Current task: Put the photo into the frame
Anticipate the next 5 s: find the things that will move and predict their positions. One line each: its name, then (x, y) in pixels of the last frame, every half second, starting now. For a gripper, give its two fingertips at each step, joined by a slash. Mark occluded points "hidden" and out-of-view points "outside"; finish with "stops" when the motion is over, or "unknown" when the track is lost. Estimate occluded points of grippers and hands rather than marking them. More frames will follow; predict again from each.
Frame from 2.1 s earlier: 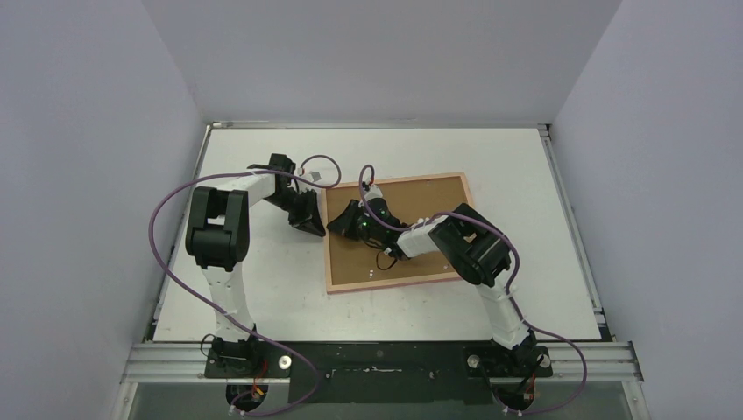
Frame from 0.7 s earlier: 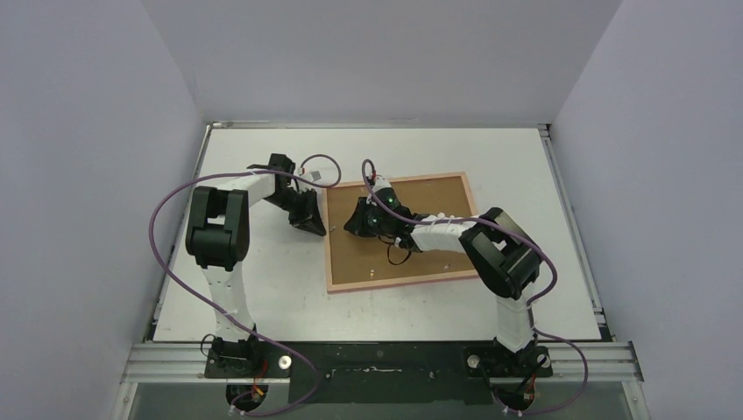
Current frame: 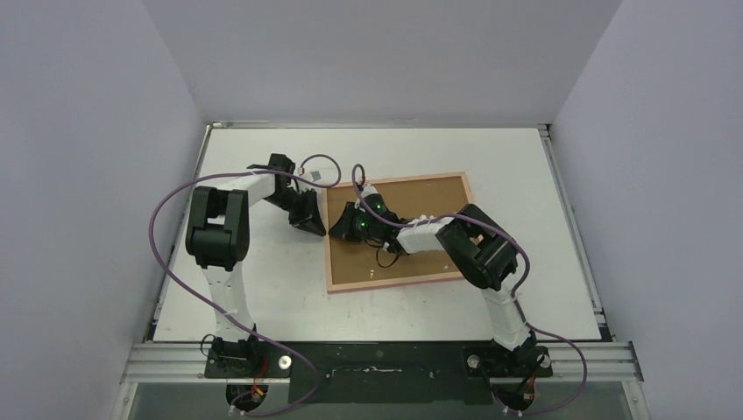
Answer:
robot's right gripper: (328, 233)/(328, 233) (350, 225)/(362, 222) (356, 263)/(367, 251) (352, 286)/(359, 271) (357, 290)/(364, 277) (360, 288)/(366, 276) (357, 280)/(364, 268) (360, 281)/(366, 270) (360, 282)/(367, 271) (365, 285)/(372, 275) (370, 277)/(381, 265)

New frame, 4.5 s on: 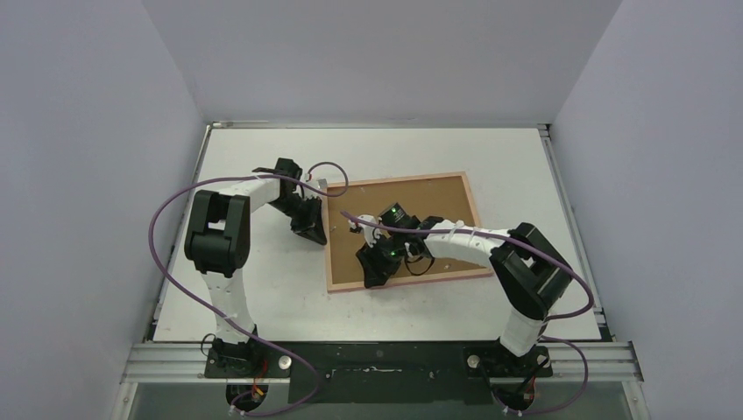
wooden picture frame with brown backing: (402, 229) (402, 229) (402, 229) (402, 229) (402, 229) (397, 232) (386, 238) (381, 240) (382, 240) (390, 237) (392, 236)
robot's left gripper: (326, 243)/(326, 243) (319, 235)/(320, 235) (326, 255)/(330, 255) (352, 281)/(353, 287) (345, 280)/(346, 287) (310, 246)/(313, 252) (317, 208)/(321, 213) (294, 191)/(299, 194) (297, 226)/(300, 227) (319, 216)/(321, 216) (325, 213)/(328, 213)
robot's right gripper: (365, 286)/(372, 276) (372, 272)/(384, 259) (428, 160)/(452, 160) (410, 165)/(430, 164) (413, 173)/(430, 171) (433, 197)/(447, 196) (438, 252)/(453, 252) (433, 214)/(456, 216) (407, 218)/(426, 218) (407, 239)/(426, 239) (357, 215)/(372, 210)

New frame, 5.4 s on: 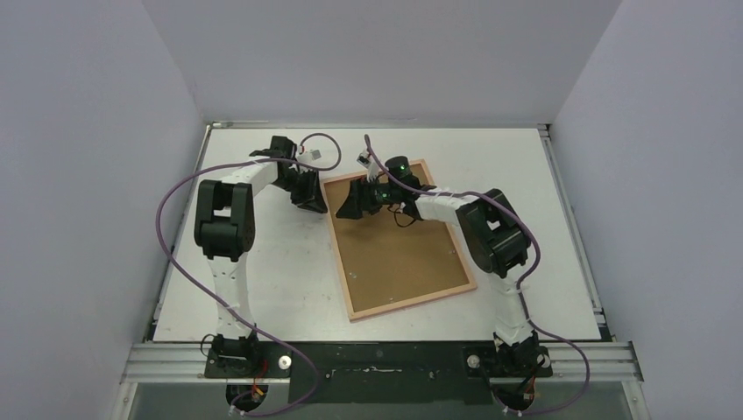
robot's right gripper: (336, 215)/(348, 209) (329, 214)/(340, 209) (325, 216)/(336, 210) (325, 217)/(335, 211) (325, 219)/(336, 213) (321, 229)/(331, 223) (338, 209)/(348, 205) (331, 215)/(341, 212) (329, 216)/(339, 213) stops

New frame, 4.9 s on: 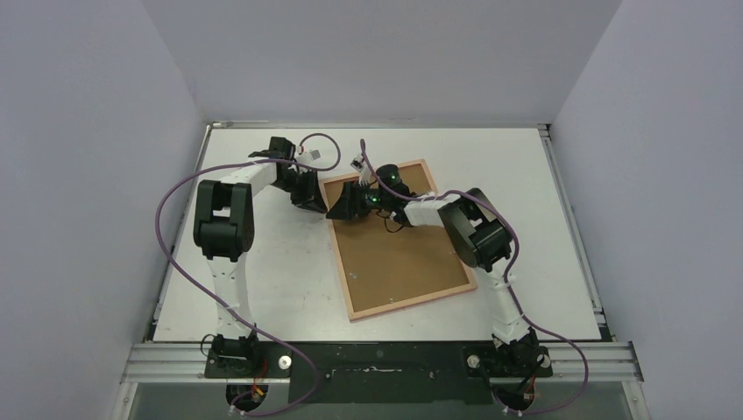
robot's left gripper: (327, 211)/(327, 211) (327, 211)/(327, 211) (327, 211)/(327, 211) (327, 211)/(327, 211) (327, 211)/(327, 211) (327, 211)/(327, 211) (327, 211)/(327, 211) (327, 211)/(327, 211) (324, 220)/(325, 219) (334, 249)/(335, 249) (336, 247)/(337, 247)
robot's right gripper: (325, 217)/(334, 214) (319, 222)/(329, 219) (326, 222)/(335, 219) (326, 219)/(336, 216) (325, 219)/(334, 216) (323, 217)/(332, 215) (320, 217)/(329, 215) (319, 216)/(328, 215) (345, 240)/(357, 237) (346, 266)/(358, 261) (346, 272)/(359, 266)

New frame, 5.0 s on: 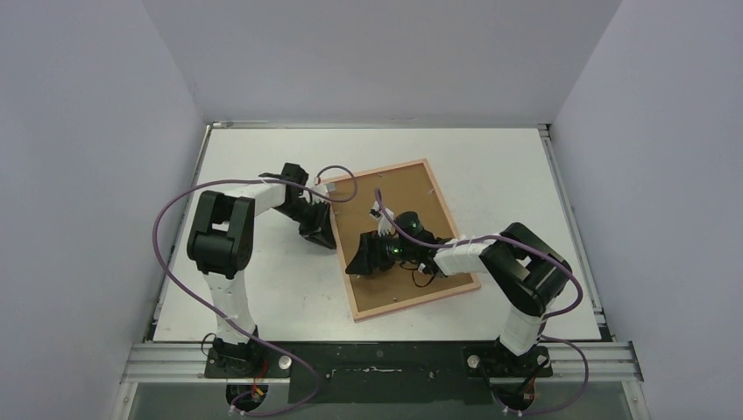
robot's right gripper: (346, 271)/(359, 266) (342, 278)/(354, 272) (339, 284)/(351, 278) (336, 284)/(347, 278) (341, 273)/(352, 266) (344, 282)/(355, 275) (339, 282)/(350, 276) (336, 281)/(346, 276) (330, 280)/(342, 275) stops

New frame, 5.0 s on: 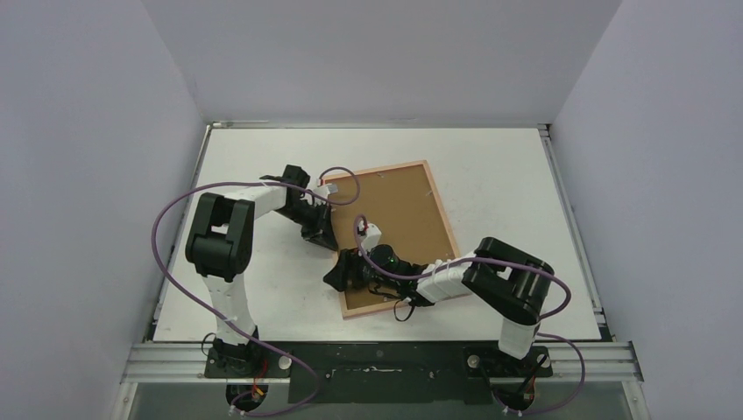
wooden picture frame with brown backing: (390, 236) (390, 236) (390, 236) (390, 236) (390, 236) (387, 237) (384, 237) (383, 238) (374, 233) (363, 228) (352, 238)
robot's left gripper: (338, 250)/(338, 250) (334, 249)/(334, 249) (296, 215)/(318, 215) (256, 221)/(282, 219) (267, 223)/(292, 224) (242, 204)/(271, 210) (312, 218)/(330, 244) (358, 277)/(359, 312) (369, 281)/(371, 316) (370, 272)/(373, 309) (401, 273)/(398, 313)
robot's right gripper: (325, 278)/(340, 274) (326, 275)/(343, 269) (381, 198)/(406, 195) (455, 194)/(483, 202) (434, 218)/(462, 220) (435, 226)/(447, 226) (437, 228)/(441, 228) (437, 231)/(441, 231) (427, 219)/(432, 219) (419, 212)/(423, 212) (398, 202)/(398, 202)

